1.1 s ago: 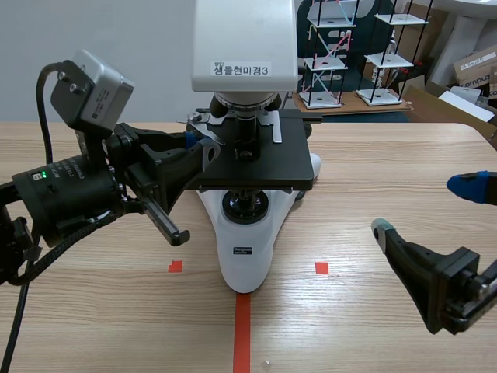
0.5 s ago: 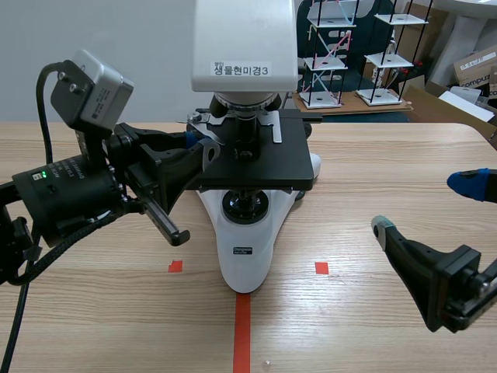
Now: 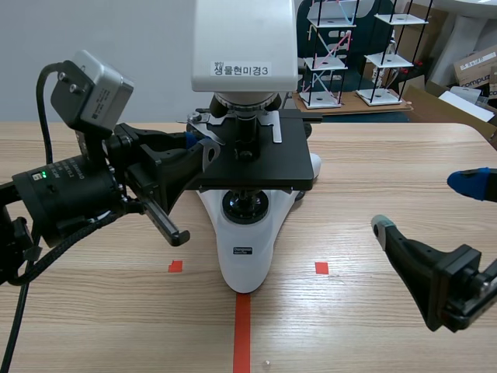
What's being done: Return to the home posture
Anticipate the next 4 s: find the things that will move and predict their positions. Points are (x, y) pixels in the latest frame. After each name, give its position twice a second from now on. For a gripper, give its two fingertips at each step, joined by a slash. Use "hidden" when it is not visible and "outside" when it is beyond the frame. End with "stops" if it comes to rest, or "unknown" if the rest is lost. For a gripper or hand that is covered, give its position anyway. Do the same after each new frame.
robot's left gripper: (210, 149)/(210, 149) (148, 173)/(162, 183) (79, 171)/(133, 221) (52, 184)/(110, 238) stops

